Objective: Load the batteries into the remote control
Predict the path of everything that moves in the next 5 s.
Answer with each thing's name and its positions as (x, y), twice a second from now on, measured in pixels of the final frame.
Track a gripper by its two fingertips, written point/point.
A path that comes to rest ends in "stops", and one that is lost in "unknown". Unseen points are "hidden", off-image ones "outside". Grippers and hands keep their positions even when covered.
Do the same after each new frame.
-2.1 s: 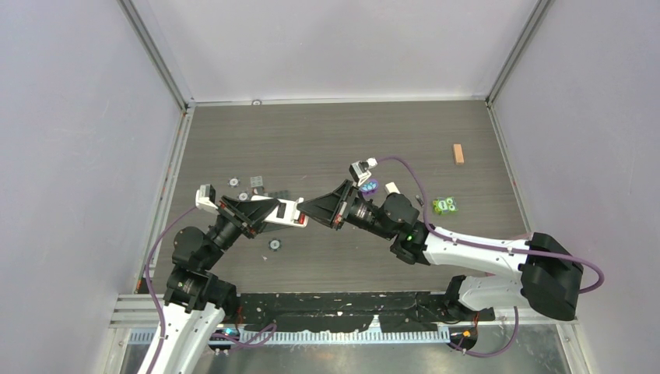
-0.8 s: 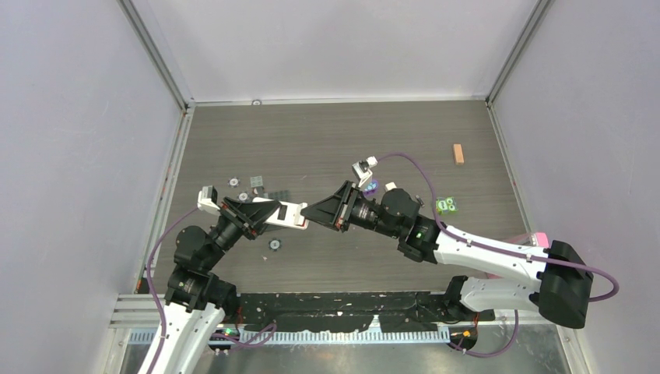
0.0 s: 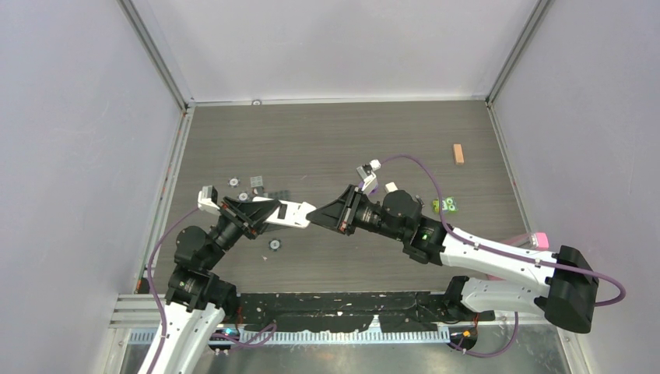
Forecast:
robot's right gripper: (308, 216)/(309, 217) (310, 220)/(311, 220) (310, 226)/(311, 227) (314, 225)/(314, 226) (312, 224)/(312, 225) (312, 226)/(312, 227) (315, 228)/(315, 228) stops

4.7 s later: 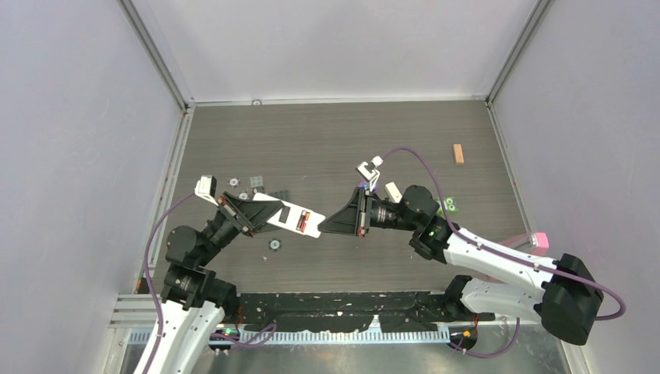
white remote with red button face: (288, 215) (287, 213) (285, 211) (283, 209) (281, 208) (280, 207) (273, 204) (274, 208) (279, 216) (279, 239) (276, 245)
robot's left gripper: (281, 202)/(280, 200) (282, 200)/(281, 199) (282, 199)/(282, 198) (280, 197)/(280, 195) (280, 196)/(280, 195) (280, 195)/(279, 194) (274, 191)/(273, 189) (276, 194)/(275, 193) (279, 200)/(279, 200) (287, 225)/(287, 228) (286, 234)/(286, 238)
robot's right gripper: (319, 227)/(319, 227) (317, 225)/(317, 225) (312, 222)/(312, 222) (309, 220)/(309, 220) (303, 219)/(304, 219) (301, 217)/(302, 218) (292, 215)/(293, 216) (292, 215)/(297, 218) (315, 219)/(328, 214) (310, 252)/(317, 223) (293, 275)/(299, 245)

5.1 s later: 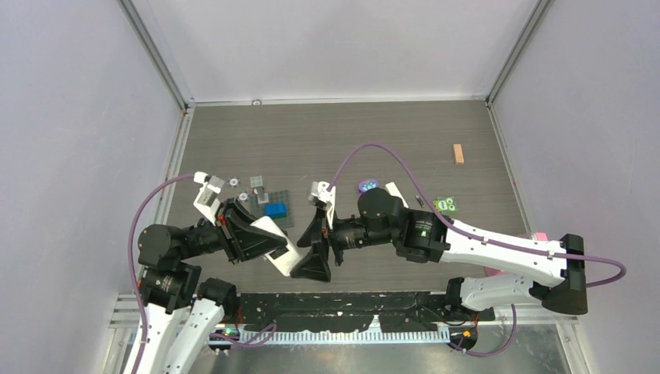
white remote with red button face: (275, 246) (273, 248) (277, 241) (292, 219) hidden hidden hidden (330, 177) stops
long slim white remote: (401, 205) (401, 205) (401, 205) (401, 205) (401, 205) hidden hidden (401, 205) (401, 205) (401, 205) (397, 190)
robot's left gripper: (286, 234)/(286, 239) (285, 236)/(285, 241) (285, 231)/(284, 245) (252, 215)/(273, 219) (241, 226)/(264, 222) (246, 229)/(268, 225) (249, 232)/(272, 227) (249, 232)/(272, 228) (254, 228)/(275, 226) (255, 228)/(276, 225) (259, 226)/(279, 227)
robot's right gripper: (291, 274)/(297, 245) (281, 266)/(283, 257) (281, 263)/(283, 257) (320, 206)/(326, 202) (333, 185)/(338, 182) (343, 181)/(347, 177) (334, 186)/(348, 176) (336, 188)/(355, 179) (380, 192)/(402, 185) (387, 201)/(403, 196) (391, 188)/(400, 185)

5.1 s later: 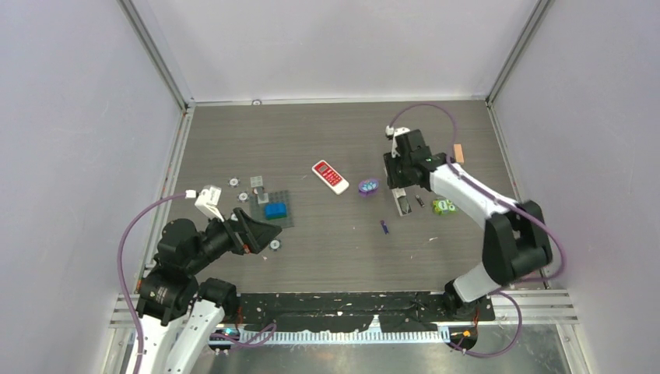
long slim white remote: (397, 188) (351, 179) (327, 183) (309, 189) (301, 201) (294, 213) (293, 217) (295, 219) (303, 214) (312, 215) (309, 221)
long white battery cover: hidden (350, 179) (326, 183) (309, 189) (301, 201) (294, 212) (293, 216) (295, 218) (303, 213) (312, 214) (309, 220)
robot's left gripper: (260, 226)/(280, 226) (280, 214)/(292, 219) (299, 207)/(307, 218) (309, 210)/(310, 213) (296, 214)/(299, 223) (280, 223)/(283, 235) (281, 224)/(284, 236) (281, 226)/(283, 238) (264, 200)/(285, 234) (285, 206)/(289, 238) (290, 226)/(288, 243)
robot's right gripper: (390, 183)/(400, 181) (348, 168)/(353, 168) (312, 175)/(315, 175) (310, 174)/(312, 174) (322, 189)/(332, 169) (331, 224)/(338, 188) (324, 234)/(322, 192) (315, 220)/(314, 207) (318, 213)/(320, 200) (335, 221)/(334, 205) (331, 225)/(329, 210)

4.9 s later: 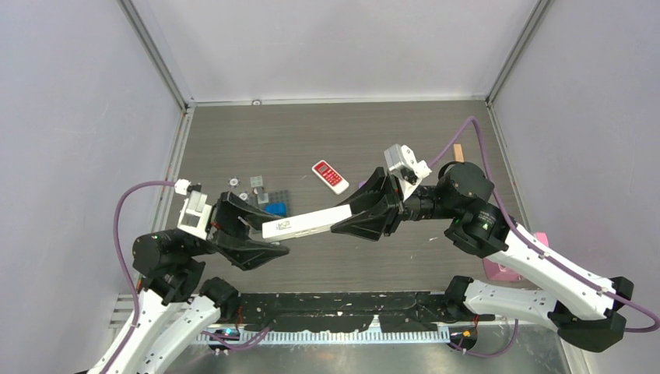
long slim white remote: (309, 222) (307, 218) (303, 216) (300, 215) (299, 213) (297, 214) (296, 217) (291, 229) (289, 232) stops
long white battery cover: (309, 221) (307, 217) (303, 215) (300, 214) (299, 212) (297, 213) (297, 215) (300, 227) stops
robot's left gripper: (291, 223)/(288, 247) (287, 220)/(286, 236) (283, 213)/(282, 238) (281, 209)/(279, 236) (283, 209)/(281, 232) (281, 212)/(280, 227) (282, 211)/(282, 224) (293, 225)/(294, 240) (296, 227)/(296, 242) (288, 221)/(290, 236) (285, 223)/(288, 238)
robot's right gripper: (332, 225)/(330, 210) (328, 223)/(326, 208) (325, 220)/(322, 205) (320, 220)/(318, 205) (321, 217)/(318, 202) (318, 217)/(315, 202) (318, 220)/(315, 196) (332, 231)/(328, 212) (318, 226)/(317, 224) stops

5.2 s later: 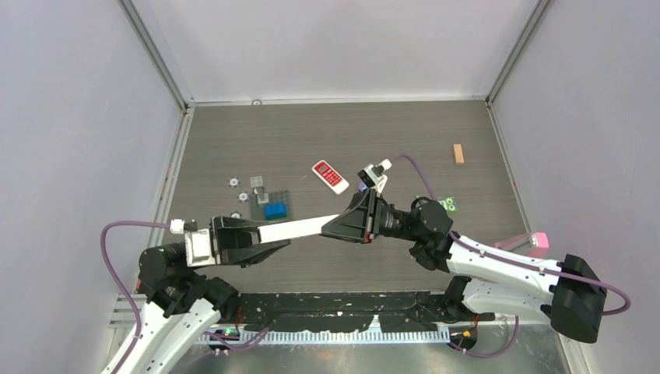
long slim white remote: (286, 231) (286, 229) (287, 229) (288, 227) (289, 225) (290, 224) (291, 226) (295, 229) (303, 249) (297, 272) (293, 276)
long white battery cover: (302, 227) (301, 225) (302, 225) (317, 209) (332, 193) (351, 183) (390, 215) (387, 227) stops
robot's left gripper: (286, 223)/(288, 238) (285, 223)/(287, 237) (285, 223)/(288, 237) (286, 222)/(290, 235) (288, 220)/(292, 232) (290, 218)/(295, 228) (290, 220)/(294, 230) (292, 223)/(296, 233) (302, 241)/(302, 253) (298, 264)/(293, 278) (297, 267)/(291, 281)
robot's right gripper: (322, 227)/(319, 228) (329, 218)/(324, 221) (330, 216)/(330, 216) (333, 213)/(333, 213) (342, 198)/(342, 198) (381, 177)/(381, 178) (407, 212)/(408, 213) (406, 224)/(423, 234) (368, 220)/(383, 216) (338, 266)/(331, 242) (325, 293)/(308, 271)

